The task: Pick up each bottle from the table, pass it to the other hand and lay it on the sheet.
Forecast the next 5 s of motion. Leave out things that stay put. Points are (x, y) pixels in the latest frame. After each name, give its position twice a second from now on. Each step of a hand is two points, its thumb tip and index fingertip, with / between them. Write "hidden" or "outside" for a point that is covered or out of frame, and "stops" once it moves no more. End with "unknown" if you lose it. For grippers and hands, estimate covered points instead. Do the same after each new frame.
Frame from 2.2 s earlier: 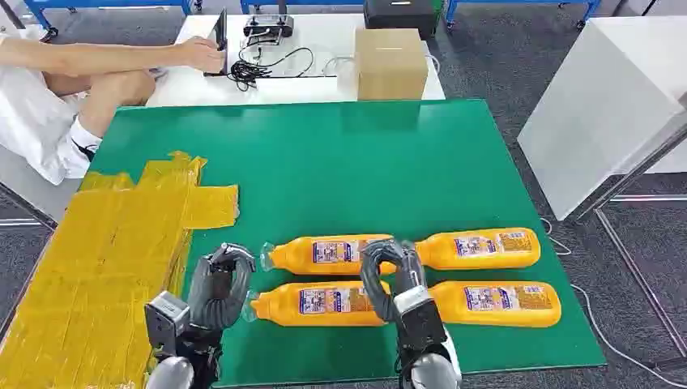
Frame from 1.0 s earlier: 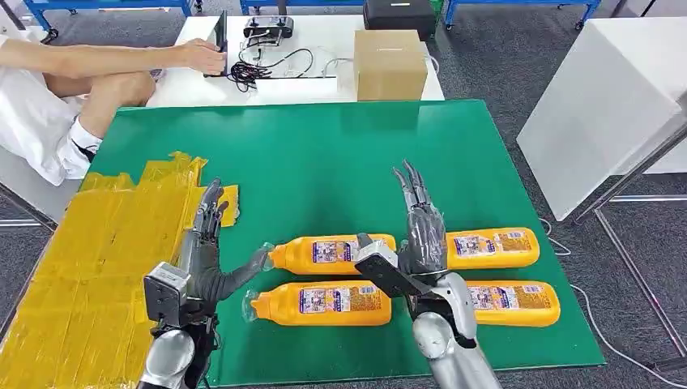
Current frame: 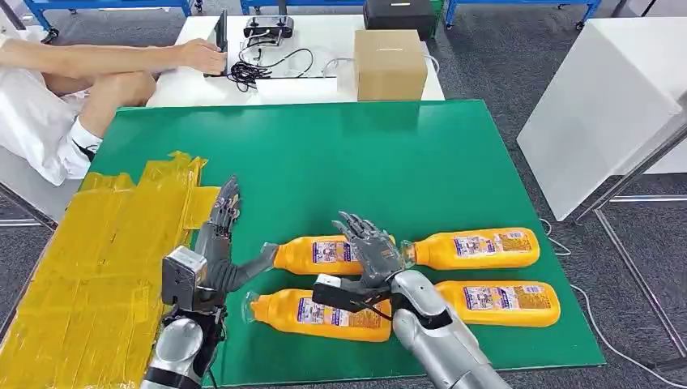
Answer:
orange bottle: (332, 255) (334, 250) (336, 240) (338, 235) (340, 233) (347, 203) (342, 184) (330, 184) (305, 202) (279, 222) (253, 242)
left robot hand: (274, 247)/(235, 177) (278, 247)/(242, 178) (284, 246)/(249, 179) (287, 245)/(253, 180) (288, 247)/(253, 182) (291, 251)/(257, 185) (299, 255)/(266, 187) (308, 258)/(278, 188) (300, 257)/(272, 186) (292, 258)/(268, 185) (283, 258)/(263, 184)
right robot hand: (327, 279)/(333, 221) (333, 277)/(340, 223) (342, 265)/(359, 213) (343, 261)/(362, 216) (347, 259)/(366, 217) (357, 243)/(379, 198) (349, 234)/(377, 187) (325, 234)/(362, 188) (309, 249)/(338, 201) (292, 267)/(313, 214) (275, 286)/(288, 228)
human hand on the right: (215, 47)/(225, 55) (213, 45)/(224, 53) (200, 29)/(208, 38) (184, 21)/(192, 33) (184, 40)/(197, 48) (185, 46)/(201, 55) (183, 50)/(200, 59) (180, 54)/(198, 63) (181, 51)/(197, 60) (182, 47)/(196, 55) (182, 43)/(194, 50)

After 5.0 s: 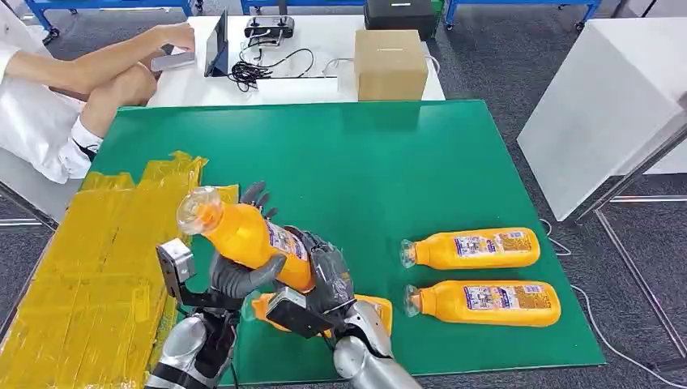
orange bottle: (253, 242) (249, 238) (249, 237) (239, 236) (186, 227) (171, 230) (164, 235) (159, 240) (159, 244) (164, 244) (172, 242)
left robot hand: (283, 258)/(263, 184) (278, 250)/(261, 204) (278, 248)/(261, 202) (267, 247)/(252, 201) (213, 240)/(207, 194) (199, 242)/(189, 196) (196, 246)/(178, 201) (193, 249)/(170, 204) (197, 248)/(169, 205) (211, 243)/(172, 192) (225, 242)/(176, 172)
right robot hand: (275, 286)/(288, 228) (272, 284)/(285, 227) (272, 283)/(284, 226) (279, 276)/(299, 217) (317, 244)/(373, 176) (328, 235)/(391, 166) (333, 232)/(396, 165) (337, 231)/(399, 164) (330, 236)/(387, 168) (313, 270)/(341, 195) (301, 317)/(293, 241)

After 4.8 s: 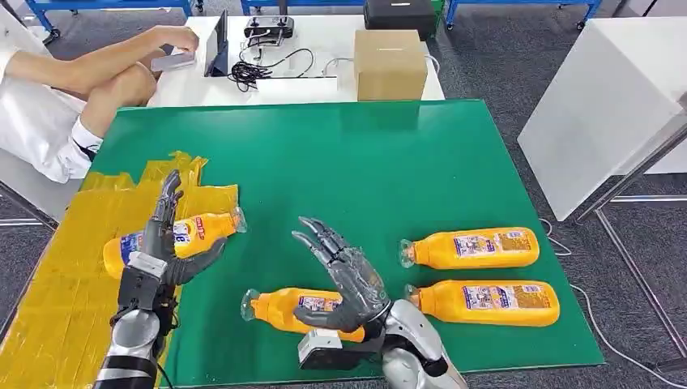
orange bottle: (172, 242) (172, 242) (172, 242) (172, 242) (173, 242) (173, 242) (172, 242) (172, 241) (172, 241) (172, 241) (175, 220)
orange bottle: (321, 315) (321, 314) (322, 313) (334, 305) (346, 294) (353, 280) (357, 264) (361, 230) (351, 216) (309, 229) (265, 243)
orange bottle: (487, 303) (487, 303) (487, 303) (490, 302) (494, 302) (498, 302) stops
left robot hand: (224, 241)/(176, 171) (226, 245)/(176, 175) (227, 249)/(176, 179) (229, 254)/(178, 185) (230, 256)/(180, 188) (231, 253)/(180, 186) (234, 253)/(185, 184) (250, 259)/(212, 187) (266, 269)/(247, 192) (276, 273)/(264, 194) (271, 266)/(258, 194)
right robot hand: (297, 312)/(293, 232) (306, 326)/(294, 254) (314, 340)/(295, 276) (328, 334)/(311, 271) (339, 320)/(326, 261) (344, 305)/(332, 253) (343, 285)/(341, 237) (348, 255)/(368, 209) (342, 247)/(369, 198) (308, 265)/(327, 209) (273, 286)/(283, 221)
human hand on the right: (185, 45)/(196, 49) (185, 48)/(199, 52) (185, 51)/(201, 55) (186, 53)/(204, 57) (188, 54)/(205, 58) (188, 54)/(205, 58) (188, 53)/(204, 57) (188, 53)/(204, 56) (188, 53)/(204, 56) (187, 55)/(202, 61) (186, 65)/(201, 75)

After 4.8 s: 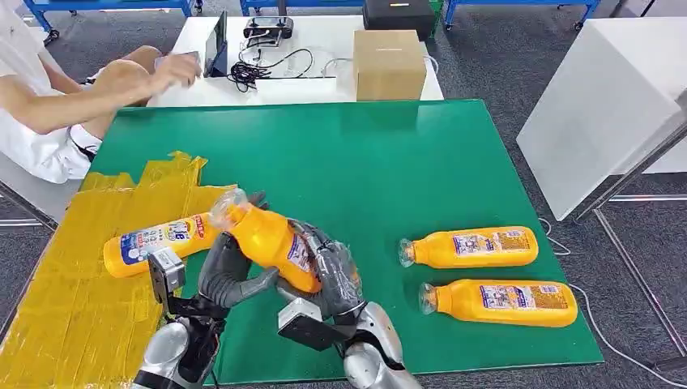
orange bottle: (172, 241) (180, 189) (188, 137) (196, 85) stops
orange bottle: (273, 243) (254, 242) (235, 242) (216, 242) (192, 216) (156, 220) (169, 257) (171, 248) (173, 239) (172, 242) (165, 232)
left robot hand: (277, 271)/(263, 192) (263, 258)/(250, 197) (249, 246)/(237, 202) (235, 233)/(223, 207) (225, 213)/(189, 193) (191, 229)/(185, 185) (206, 265)/(208, 230) (206, 264)/(204, 222) (206, 263)/(199, 214) (218, 264)/(203, 202) (231, 251)/(198, 190)
right robot hand: (278, 283)/(289, 220) (266, 292)/(273, 223) (254, 302)/(258, 226) (243, 312)/(243, 229) (259, 280)/(292, 199) (302, 255)/(360, 177) (328, 245)/(392, 172) (329, 245)/(391, 172) (329, 245)/(391, 173) (336, 245)/(397, 175) (342, 244)/(404, 174)
human hand on the right: (185, 59)/(200, 69) (187, 74)/(204, 84) (190, 89)/(208, 99) (193, 104)/(213, 114) (150, 58)/(161, 69) (145, 61)/(157, 72) (146, 60)/(158, 70) (146, 62)/(158, 72) (146, 64)/(159, 74) (142, 146)/(133, 165) (145, 185)/(126, 207)

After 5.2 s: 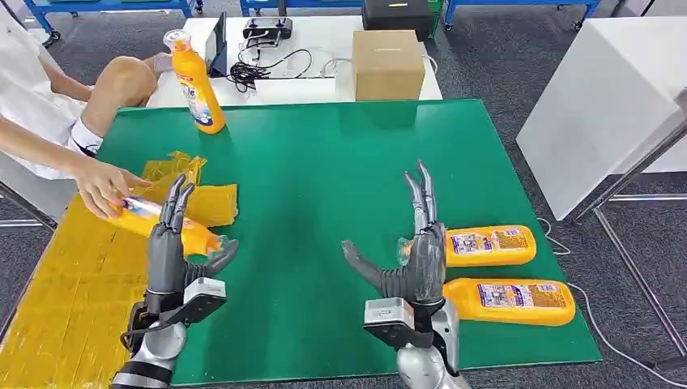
orange bottle: (162, 224) (160, 153) (141, 103) (145, 92) (149, 85) stops
orange bottle: (471, 248) (471, 248) (471, 248) (470, 241) (471, 240) (471, 241) (470, 241) (466, 239) (460, 236) (443, 219) (417, 187)
left robot hand: (236, 243)/(193, 185) (237, 250)/(181, 186) (239, 253)/(180, 187) (242, 254)/(184, 189) (244, 255)/(188, 190) (245, 254)/(189, 189) (249, 254)/(195, 188) (262, 257)/(211, 186) (269, 257)/(221, 185) (271, 257)/(226, 184) (281, 257)/(245, 184)
right robot hand: (345, 243)/(406, 173) (394, 247)/(386, 185) (413, 243)/(429, 185) (459, 254)/(475, 199) (484, 261)/(498, 210) (488, 263)/(501, 214) (486, 263)/(500, 214) (480, 260)/(494, 214) (474, 255)/(487, 213) (459, 243)/(474, 202) (429, 224)/(453, 185)
human hand on the right: (149, 184)/(130, 204) (131, 128)/(144, 170) (148, 126)/(167, 134) (147, 116)/(164, 124) (137, 111)/(152, 125) (121, 66)/(130, 80) (140, 57)/(152, 70) (158, 55)/(173, 75) stops

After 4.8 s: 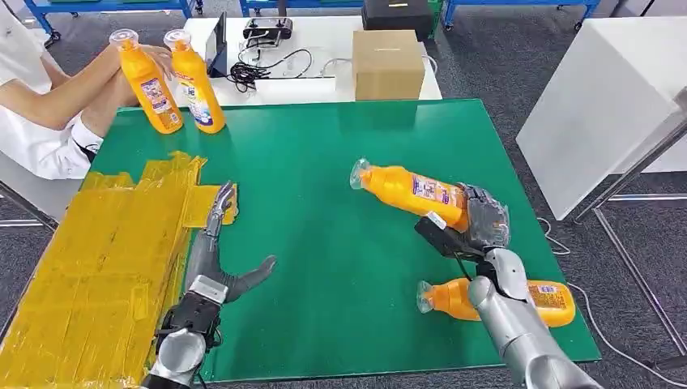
orange bottle: (420, 196) (412, 175) (385, 176) (385, 176) (281, 212) (262, 218) (245, 222) (236, 219) (230, 213) (213, 204) (180, 224)
left robot hand: (274, 258)/(233, 183) (291, 257)/(262, 185) (293, 253)/(267, 182) (293, 253)/(267, 183) (296, 254)/(264, 185) (290, 261)/(266, 186) (285, 266)/(267, 192) (281, 262)/(266, 209) (270, 252)/(249, 203) (227, 230)/(198, 190) (178, 245)/(169, 203)
right robot hand: (438, 226)/(459, 185) (414, 220)/(442, 185) (381, 221)/(413, 191) (379, 221)/(413, 191) (290, 271)/(317, 222) (278, 273)/(297, 222) (268, 275)/(281, 221) (266, 273)/(278, 219) (269, 271)/(282, 211) (317, 251)/(355, 179) (381, 223)/(448, 160)

